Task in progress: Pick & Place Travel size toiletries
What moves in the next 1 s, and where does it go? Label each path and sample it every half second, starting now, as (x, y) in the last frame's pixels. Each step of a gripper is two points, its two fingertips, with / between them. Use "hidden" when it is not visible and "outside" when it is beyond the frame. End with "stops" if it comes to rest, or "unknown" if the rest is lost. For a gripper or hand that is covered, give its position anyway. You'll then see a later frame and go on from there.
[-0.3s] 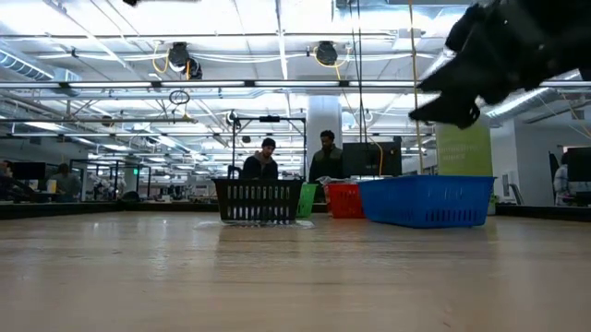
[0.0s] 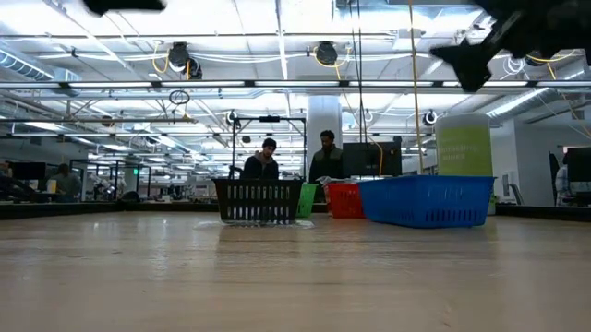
robot's left gripper: outside (138, 71)/(131, 45) (122, 65)/(106, 37)
robot's right gripper: (455, 14)/(427, 59) outside/(487, 24) outside/(510, 26)

